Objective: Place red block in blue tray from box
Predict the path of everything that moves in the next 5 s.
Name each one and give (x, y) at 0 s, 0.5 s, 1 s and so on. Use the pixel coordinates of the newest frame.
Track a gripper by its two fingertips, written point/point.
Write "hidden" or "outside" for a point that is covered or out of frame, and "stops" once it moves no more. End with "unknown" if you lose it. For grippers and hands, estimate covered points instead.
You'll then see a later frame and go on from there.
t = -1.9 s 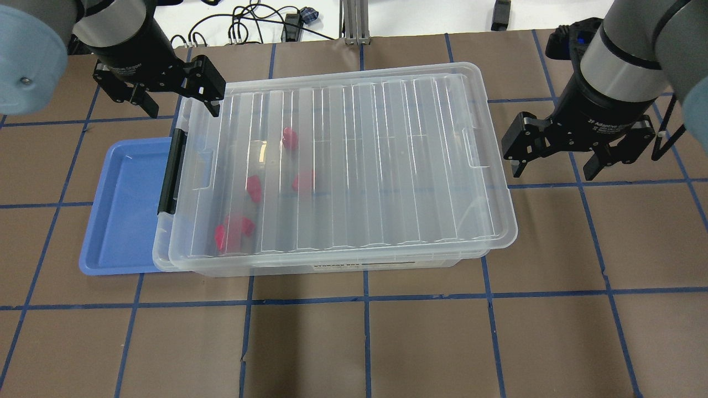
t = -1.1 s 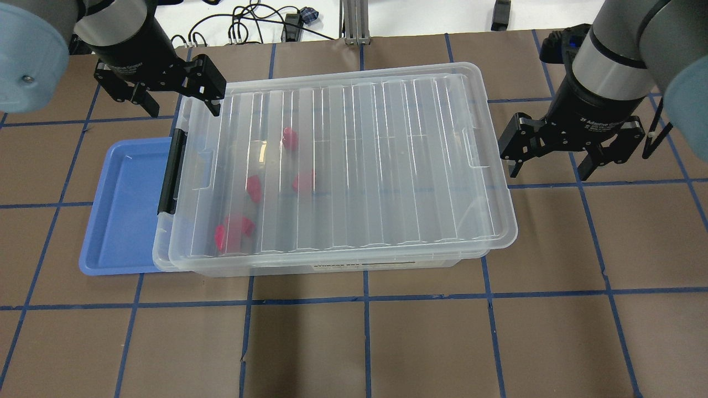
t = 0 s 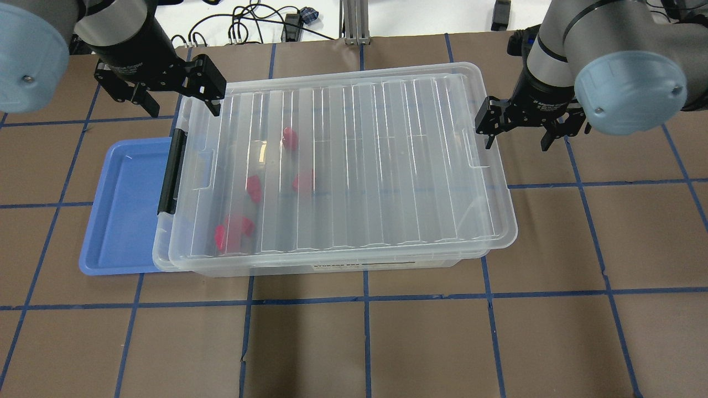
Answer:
clear plastic box lid: (340, 165) (340, 165) (340, 165) (345, 164) (365, 163) (398, 162) (432, 161) (450, 160) (456, 160) stops
robot's left gripper: (160, 112)/(216, 111) (161, 113)/(217, 112) (161, 113)/(217, 112) (161, 113)/(217, 111) (162, 114)/(217, 112) (162, 114)/(217, 113) (164, 116)/(219, 114) (157, 102)/(213, 100) (161, 89)/(216, 87) (208, 133)/(254, 130) (223, 158)/(265, 154)
robot's right gripper: (490, 144)/(541, 146) (485, 146)/(535, 148) (484, 150)/(532, 152) (489, 150)/(536, 152) (509, 145)/(557, 147) (542, 141)/(592, 141) (578, 142)/(627, 140) (596, 144)/(646, 141) (603, 142)/(654, 137) (609, 134)/(660, 128) (635, 114)/(697, 108)

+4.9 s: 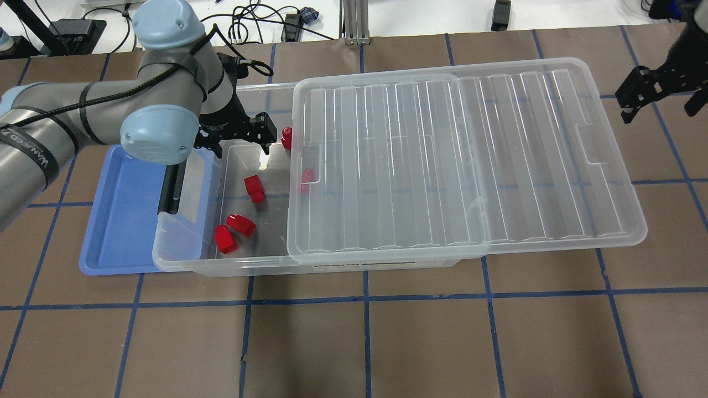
red block: (254, 188) (254, 188) (254, 188) (253, 184) (248, 172) (223, 154) (155, 144) (131, 157) (136, 180) (148, 186) (148, 186)
robot's left gripper: (223, 154)/(266, 150) (227, 175)/(267, 168) (235, 187)/(272, 179) (246, 192)/(265, 188) (246, 174)/(261, 171) (229, 156)/(245, 153) (162, 135)/(180, 132) (109, 160)/(123, 158) (132, 183)/(145, 182) (107, 178)/(140, 174) (76, 143)/(120, 139)
robot's right gripper: (627, 118)/(686, 112) (645, 116)/outside (644, 119)/outside (643, 120)/(707, 113) (642, 120)/(707, 113) (640, 124)/(704, 117) (637, 129)/(700, 122) (626, 142)/(687, 137) (618, 147)/(676, 142) (623, 144)/(678, 136) (649, 147)/(703, 140)

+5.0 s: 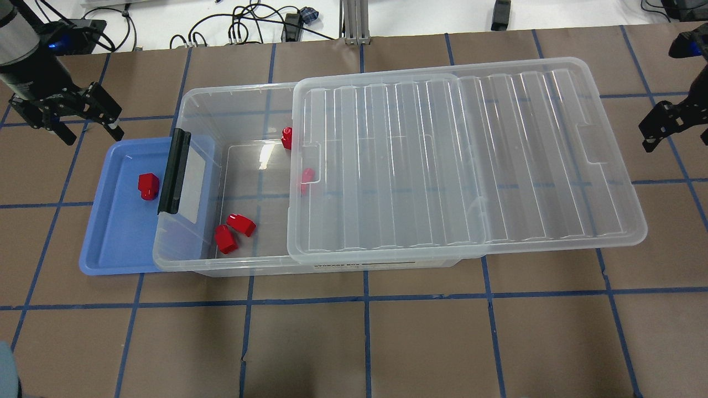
clear plastic box lid: (460, 160) (460, 160) (459, 160) (444, 160) (414, 161) (367, 164) (349, 165) (343, 165) stops
robot's left gripper: (76, 143)/(120, 139) (119, 120)/(173, 118) (139, 112)/(199, 112) (141, 115)/(203, 116) (143, 120)/(204, 122) (144, 116)/(204, 118) (146, 121)/(206, 124) (147, 124)/(206, 126) (146, 124)/(206, 126) (145, 123)/(205, 125) (136, 104)/(195, 104)
robot's right gripper: (649, 147)/(703, 140) (639, 147)/(691, 143) (623, 150)/(676, 148) (613, 150)/(664, 147) (576, 146)/(627, 145) (532, 145)/(584, 147) (504, 147)/(554, 150) (502, 147)/(552, 150) (523, 142)/(580, 147) (506, 141)/(566, 147) (479, 152)/(538, 154)

